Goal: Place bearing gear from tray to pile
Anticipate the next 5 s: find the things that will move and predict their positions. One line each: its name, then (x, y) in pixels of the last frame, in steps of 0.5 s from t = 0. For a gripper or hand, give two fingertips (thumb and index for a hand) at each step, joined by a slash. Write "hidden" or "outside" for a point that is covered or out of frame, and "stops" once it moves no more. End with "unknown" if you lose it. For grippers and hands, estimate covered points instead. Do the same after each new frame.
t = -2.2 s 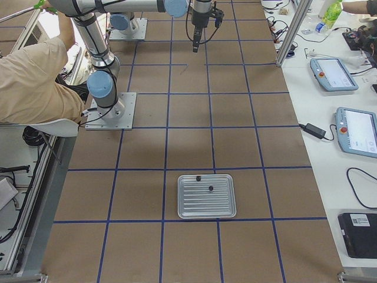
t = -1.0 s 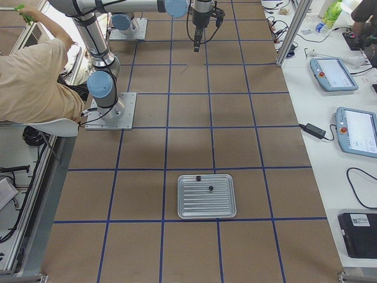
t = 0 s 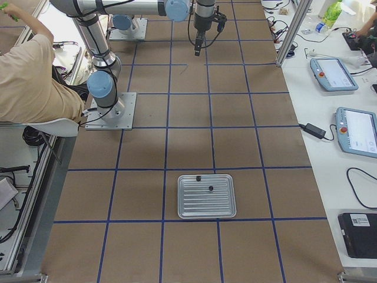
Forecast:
hand (seated person, holding green tool) on the left: (8, 9)/(2, 6) (6, 12)/(1, 9) (5, 15)/(0, 11) (10, 21)/(6, 17) (16, 27)/(11, 22) (17, 29)/(13, 25) (17, 30)/(12, 25) (20, 30)/(16, 26) (37, 37)/(37, 31) (47, 44)/(49, 38) (50, 53)/(53, 47)
hand (second person) on the right: (357, 35)/(353, 34) (353, 28)/(349, 26) (350, 21)/(345, 18) (351, 20)/(345, 18) (352, 20)/(346, 19) (355, 20)/(350, 18) (359, 19)/(354, 18) outside outside outside outside
robot's right gripper: (200, 44)/(197, 56) (204, 60)/(202, 73) (207, 88)/(211, 104) (209, 131)/(218, 148) (207, 159)/(218, 175) (205, 172)/(214, 187) (208, 179)/(216, 192) (210, 179)/(217, 193) (210, 180)/(217, 194) stops

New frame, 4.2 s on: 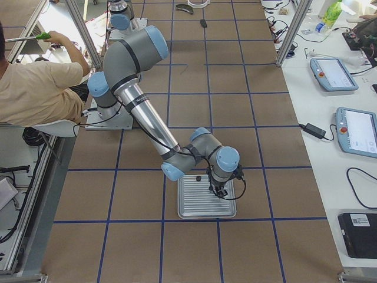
small black bearing gear: (211, 189) (211, 189) (211, 189) (212, 186) (215, 175) (216, 139) (216, 99) (210, 74) (203, 61) (198, 56) (195, 58)
hand (seated person, holding green tool) on the left: (46, 40)/(47, 33) (49, 48)/(51, 42) (52, 57)/(55, 52) (54, 61)/(58, 56) (52, 49)/(58, 45) (49, 48)/(50, 43) (45, 49)/(40, 42) (48, 53)/(43, 45) (47, 53)/(42, 45) (43, 53)/(39, 45) (42, 57)/(38, 48)
hand (seated person) on the right: outside outside outside (79, 58)/(84, 54) outside outside (48, 50)/(42, 43) (51, 50)/(44, 44) (60, 57)/(55, 51) (68, 65)/(66, 60) (57, 63)/(55, 57)
robot's right gripper: (211, 181)/(217, 194) (211, 182)/(216, 194) (212, 184)/(215, 192) (212, 186)/(214, 190) (216, 173)/(218, 178) (221, 135)/(222, 139) (218, 95)/(219, 99) (211, 69)/(211, 72) (207, 55)/(206, 58) (198, 55)/(198, 57) (196, 56)/(195, 58)

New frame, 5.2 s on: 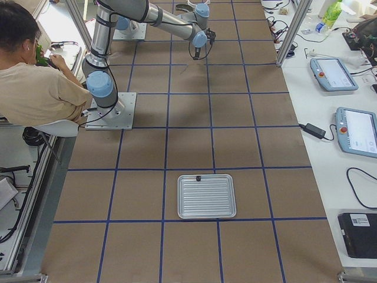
small black bearing gear: (194, 58) (194, 58) (194, 58) hidden hidden (194, 58) (194, 58) (194, 58) (194, 58) (194, 58) (200, 46)
hand (seated person, holding green tool) on the left: (41, 59)/(38, 50) (38, 58)/(36, 52) (37, 58)/(34, 53) outside outside outside outside (41, 61)/(36, 57) (57, 57)/(51, 50) (60, 59)/(53, 54) (59, 61)/(52, 55)
hand (seated person) on the right: (53, 61)/(50, 56) outside outside outside outside outside outside outside (79, 79)/(82, 74) outside outside
robot's left gripper: outside outside (194, 18)/(195, 27) (189, 37)/(190, 46) (190, 44)/(191, 53) (191, 50)/(192, 58) (192, 52)/(193, 61) (193, 52)/(194, 61) (194, 55)/(194, 61) (194, 57)/(195, 59) (199, 46)/(200, 48)
robot's right gripper: (197, 53)/(196, 59) (204, 49)/(205, 59) (211, 57)/(214, 69) (216, 82)/(224, 95) (213, 107)/(225, 119) (205, 130)/(221, 140) (201, 153)/(218, 162) (199, 168)/(216, 175) (196, 173)/(211, 178) (193, 176)/(208, 181) (193, 177)/(204, 182)

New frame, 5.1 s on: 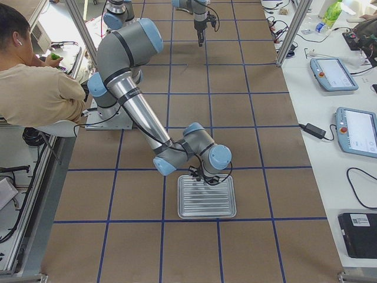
small black bearing gear: (200, 45) (198, 35) (196, 26) (194, 16) (194, 18) (193, 21) (193, 21) (193, 21) (193, 21) (193, 21) hidden
small black bearing gear: (199, 178) (199, 178) (199, 178) (199, 178) (209, 157) (219, 134) (216, 105) (213, 76) (207, 67) (200, 60) (194, 57)
robot's left gripper: (200, 43)/(200, 45) (199, 23)/(199, 25) (195, 15)/(195, 17) (193, 14)/(193, 16) (193, 14)/(192, 18) (194, 10)/(193, 18) (200, 2)/(200, 10) outside outside outside outside
robot's right gripper: (193, 178)/(204, 182) (193, 177)/(204, 182) (195, 179)/(201, 181) (196, 181)/(200, 183) (206, 171)/(210, 173) (218, 135)/(222, 137) (219, 101)/(222, 102) (211, 75)/(214, 77) (205, 64)/(208, 66) (198, 59)/(201, 60) (191, 55)/(194, 56)

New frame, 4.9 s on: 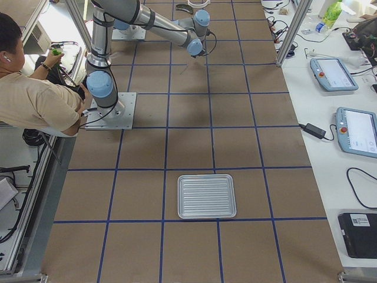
robot's left gripper: outside outside outside (196, 21)/(197, 30) (190, 45)/(192, 53) (192, 54)/(193, 62) (192, 55)/(194, 63) (193, 57)/(194, 60) (196, 53)/(196, 56) (198, 35)/(198, 38) (195, 16)/(195, 18)
robot's right gripper: (192, 55)/(194, 57) (189, 52)/(197, 56) (196, 57)/(208, 63) (202, 63)/(211, 74) (201, 56)/(203, 69) (201, 49)/(200, 61) (199, 47)/(199, 59) stops

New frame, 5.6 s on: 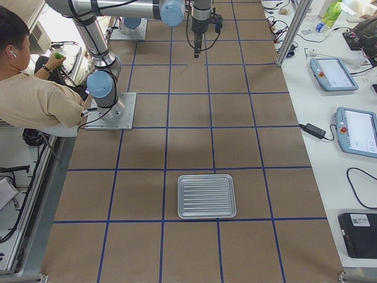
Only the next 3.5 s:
robot's left gripper: (195, 13)/(195, 15) (194, 14)/(193, 18) (198, 7)/(197, 14) outside/(200, 4) outside stops

